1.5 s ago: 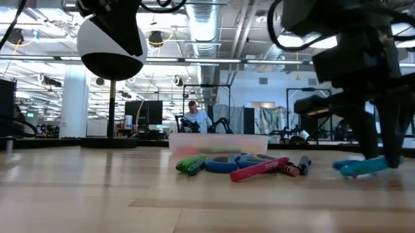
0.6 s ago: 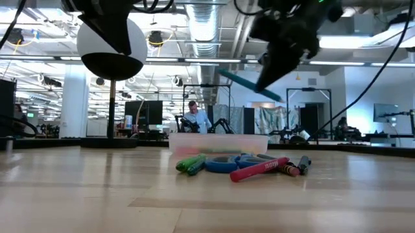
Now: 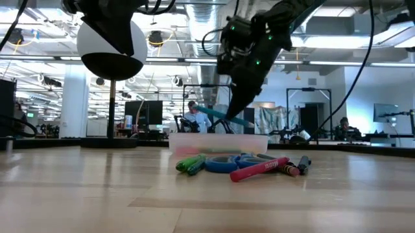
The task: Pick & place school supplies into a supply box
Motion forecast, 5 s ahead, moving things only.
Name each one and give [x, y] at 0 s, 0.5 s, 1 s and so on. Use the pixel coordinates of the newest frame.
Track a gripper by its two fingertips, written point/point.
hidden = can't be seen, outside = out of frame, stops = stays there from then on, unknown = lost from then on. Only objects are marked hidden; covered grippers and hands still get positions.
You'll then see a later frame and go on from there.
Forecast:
teal pen: [224, 116] [223, 127] [221, 138] [220, 147] stops
lime green pen: [191, 162] [191, 162] [191, 162] [191, 162] [191, 162] [191, 162] [191, 162] [187, 163] [167, 165] [153, 163] [141, 161]
robot's left gripper: [123, 54]/[129, 56] [124, 53]/[130, 55] [134, 58]/[142, 57] [164, 81]/[174, 78] [173, 132]/[191, 128] [195, 150]/[221, 143] [184, 158]/[210, 153] [162, 161]/[188, 160] [149, 165]/[169, 164] [133, 165]/[138, 166] [130, 160]/[129, 162]
robot's right gripper: [227, 119]/[227, 119] [228, 124]/[230, 124] [245, 96]/[245, 101] [294, 44]/[289, 50] [330, 28]/[323, 36] [342, 26]/[333, 33] [345, 29]/[336, 36] [342, 31]/[334, 37] [344, 40]/[336, 46] [346, 50]/[338, 55] [346, 50]/[338, 55]

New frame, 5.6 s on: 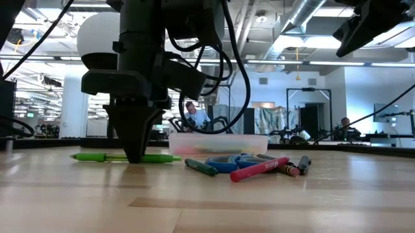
lime green pen: [126, 158] [139, 157] [160, 151] [202, 118] [206, 114] [207, 141] [207, 147] stops
dark green crayon: [201, 167] [201, 167] [201, 167] [201, 167] [201, 167] [201, 167] [201, 167] [201, 167] [201, 167] [201, 167] [182, 167]
dark gray pen: [304, 164] [304, 164] [304, 164] [304, 164] [304, 164] [304, 164] [304, 164] [304, 164] [304, 164] [305, 165] [318, 164]
brown striped crayon: [285, 168] [285, 168] [285, 168] [285, 168] [285, 168] [285, 168] [285, 168] [285, 168] [285, 168] [285, 168] [277, 168]
robot's left gripper: [141, 169]/[138, 171] [138, 170]/[137, 171] [170, 152]/[170, 153] [213, 114]/[214, 114] [209, 115]/[210, 115] [206, 116]/[209, 118] [195, 103]/[199, 103] [175, 78]/[181, 79] [142, 61]/[148, 63] [132, 54]/[140, 56] [135, 49]/[143, 52]
robot's right gripper: [346, 50]/[338, 55] [344, 51]/[337, 56] [344, 50]/[337, 56] [341, 51]/[335, 56] [327, 39]/[324, 47] [316, 43]/[313, 50] [306, 65]/[297, 72] [316, 121]/[301, 123] [315, 148]/[298, 147] [318, 171]/[301, 168] [329, 174]/[324, 173]

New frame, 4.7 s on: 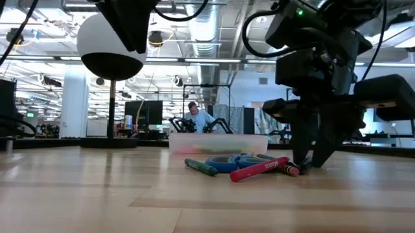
dark green crayon: [201, 167] [170, 168] [146, 168] [125, 169] [129, 169] [137, 169] stops
dark gray pen: [306, 165] [327, 163] [314, 140] [294, 111] [242, 100] [225, 118] hidden hidden hidden hidden hidden
blue scissors: [237, 163] [228, 163] stops
red crayon: [259, 169] [249, 169] stops
brown striped crayon: [285, 168] [271, 168] stops
robot's left gripper: [130, 52]/[139, 54] [138, 48]/[147, 51] [149, 44]/[157, 47] [107, 74]/[114, 82] [85, 72]/[95, 79] [75, 70]/[86, 75] [74, 69]/[85, 75] [72, 76]/[85, 79] [63, 91]/[90, 86] [102, 99]/[130, 93] [118, 154]/[149, 151]
robot's right gripper: [322, 176]/[307, 174] [342, 172]/[341, 172] [352, 145]/[351, 145] [311, 115]/[311, 115] [241, 97]/[241, 97] [228, 123]/[228, 123] [228, 121]/[228, 122] [230, 112]/[232, 113] [243, 57]/[242, 60] [284, 19]/[280, 23] [330, 4]/[323, 10]

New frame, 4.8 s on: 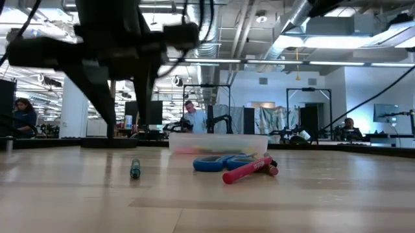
dark green crayon: [136, 169] [130, 169] [125, 169] [121, 168] [120, 167] [118, 166] [119, 166] [119, 166] [119, 166] [123, 164] [144, 151]
robot's left gripper: [111, 126]/[140, 122] [117, 174]/[151, 171] [101, 189]/[126, 189] [99, 188]/[103, 188] [120, 182]/[120, 183] [134, 182]/[133, 184] [139, 183]/[137, 184] [135, 182]/[134, 183] [134, 182]/[134, 183] [133, 176]/[133, 177] [131, 156]/[130, 156]
robot's right gripper: [315, 11]/[309, 16] outside/[333, 3] outside/[335, 3] outside/[336, 4] outside/[336, 4] [340, 0]/[335, 7] [340, 1]/[334, 8] [339, 24]/[334, 30] [339, 26]/[334, 32] [338, 25]/[333, 30] [329, 22]/[325, 28]

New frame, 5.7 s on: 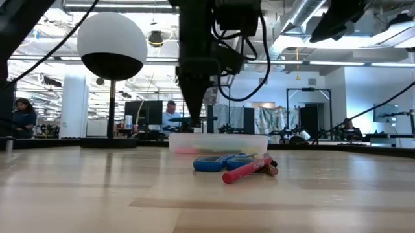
robot's left gripper: [194, 121]/[194, 121] [204, 124]/[205, 124] [201, 123]/[202, 125] [196, 91]/[198, 91] [182, 37]/[184, 35] [159, 13]/[162, 11] outside stops
robot's right gripper: [312, 37]/[310, 43] [307, 49]/[307, 54] [305, 57]/[304, 61] [282, 63]/[279, 67] [285, 94]/[276, 97] [280, 135]/[269, 134] [271, 150]/[260, 148] [269, 153]/[258, 151] [271, 152]/[260, 150] [278, 144]/[265, 143] [275, 146]/[262, 144]

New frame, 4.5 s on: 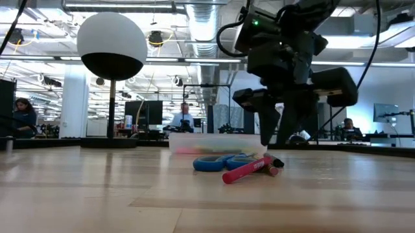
black pen: [274, 161] [274, 161] [274, 161] [274, 161] [274, 160] [278, 160] [287, 160] [307, 159] [314, 155] [291, 134] [253, 124]
blue scissors: [226, 162] [226, 162] [226, 162] [226, 162] [226, 162] [222, 162] [212, 162] stops
red crayon: [247, 170] [247, 170] [247, 170] [247, 170] [247, 170] [244, 170] [237, 170] stops
brown striped crayon: [268, 168] [268, 168] [268, 168] [268, 168] [268, 168] [263, 168] [252, 168] stops
robot's left gripper: outside outside outside outside outside outside outside [144, 30]/[148, 31] [129, 51]/[133, 55] [121, 63]/[125, 67] [99, 62]/[105, 65]
robot's right gripper: [278, 144]/[265, 143] [275, 146]/[262, 144] [272, 151]/[260, 149] [273, 151]/[260, 149] [274, 152]/[262, 150] [284, 169]/[272, 167] [306, 173]/[304, 173] [320, 163]/[319, 163] [326, 161]/[326, 161] [290, 131]/[290, 131] [226, 105]/[226, 105]

